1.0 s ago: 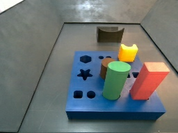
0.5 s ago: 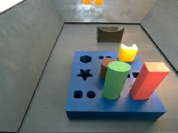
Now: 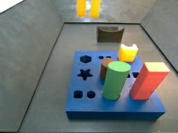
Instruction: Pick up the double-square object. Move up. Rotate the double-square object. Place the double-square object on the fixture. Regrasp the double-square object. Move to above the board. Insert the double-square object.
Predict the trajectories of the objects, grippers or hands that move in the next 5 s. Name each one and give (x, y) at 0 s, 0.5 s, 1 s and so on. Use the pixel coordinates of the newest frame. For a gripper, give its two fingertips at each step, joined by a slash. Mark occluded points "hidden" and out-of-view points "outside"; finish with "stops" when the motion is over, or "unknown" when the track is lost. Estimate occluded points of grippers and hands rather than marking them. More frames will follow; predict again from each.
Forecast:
yellow two-pronged double-square block: (90, 0) (88, 0) (101, 0) (117, 0) (131, 5) (138, 13) (143, 21) (143, 26) (143, 35) (148, 41) (150, 45)
gripper: outside outside outside outside outside outside (154, 7)/(137, 8) (153, 11)/(136, 12) (152, 25)/(136, 25) (159, 34)/(143, 34) (160, 36)/(144, 37)

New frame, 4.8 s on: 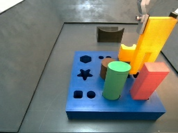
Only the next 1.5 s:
yellow two-pronged double-square block: (152, 44) (147, 47) (143, 49) (142, 57)
gripper: (161, 33)/(145, 33) (157, 39)/(142, 39) (153, 40)/(137, 40) (151, 47)/(137, 47)

